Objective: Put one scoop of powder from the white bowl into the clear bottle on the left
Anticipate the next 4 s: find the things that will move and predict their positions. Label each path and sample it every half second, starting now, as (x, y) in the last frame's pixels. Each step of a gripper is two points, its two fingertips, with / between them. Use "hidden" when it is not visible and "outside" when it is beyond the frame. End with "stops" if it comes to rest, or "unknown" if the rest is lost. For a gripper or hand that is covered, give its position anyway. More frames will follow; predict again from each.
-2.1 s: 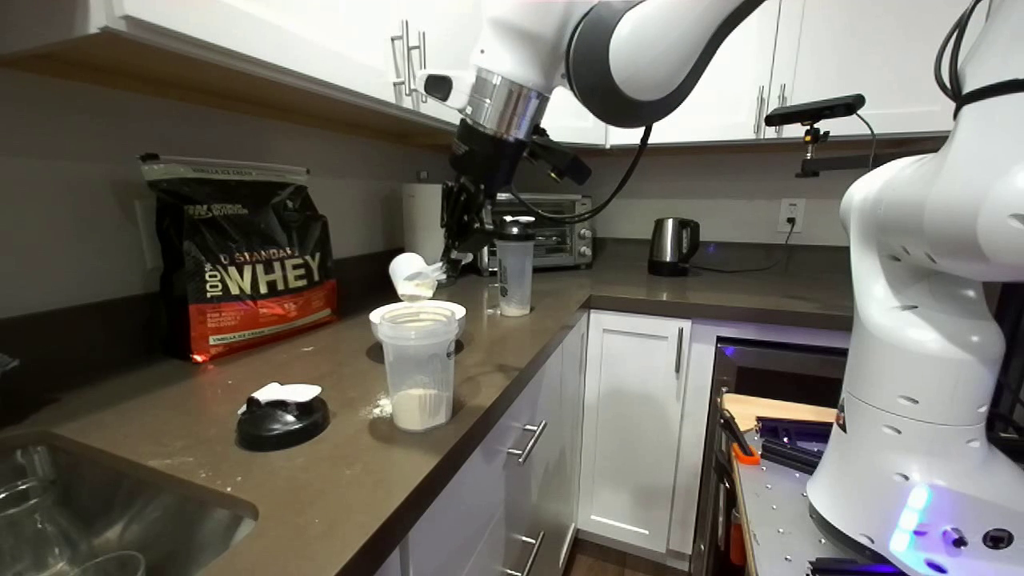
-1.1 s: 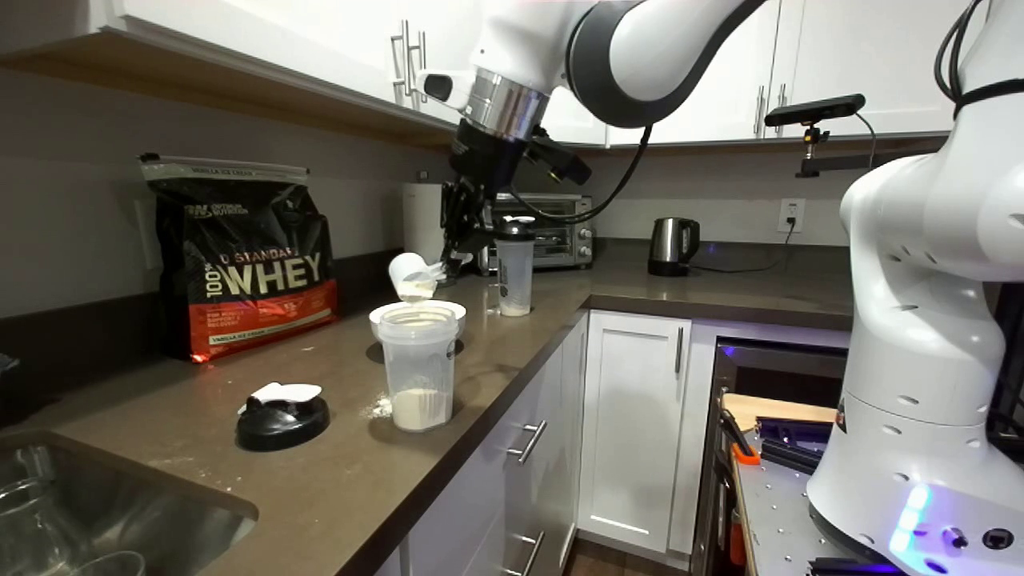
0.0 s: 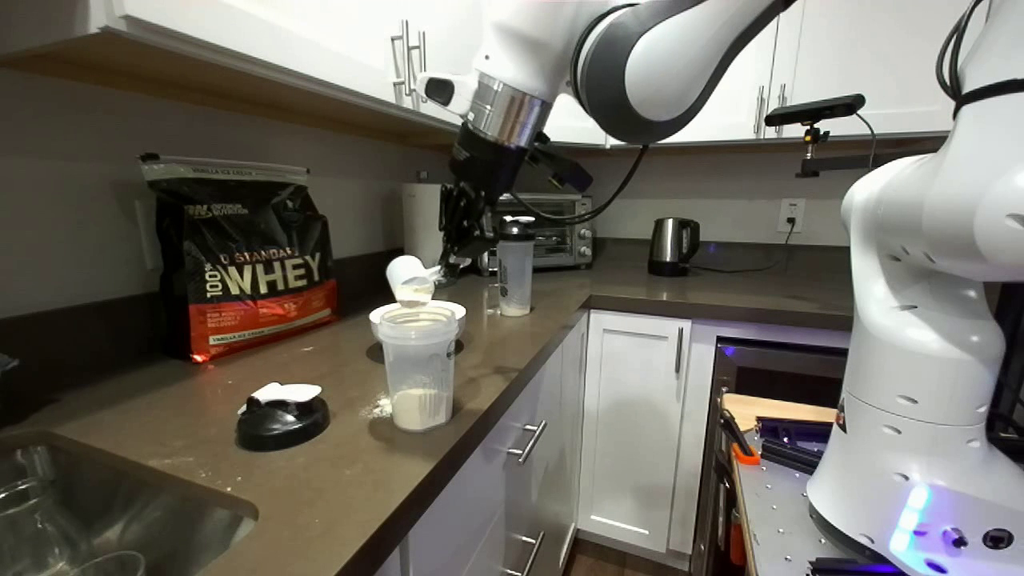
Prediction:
translucent white plastic scoop: (414, 278) (416, 280) (416, 277) (412, 253) (418, 259) (422, 276) (426, 290) hidden hidden
gripper: (445, 274)/(446, 276) (448, 277)/(449, 279) (446, 272)/(447, 274) (439, 249)/(440, 251) (442, 255)/(442, 257) (441, 278)/(441, 279) (448, 286)/(448, 288) (457, 295)/(457, 296) (458, 296)/(458, 304)

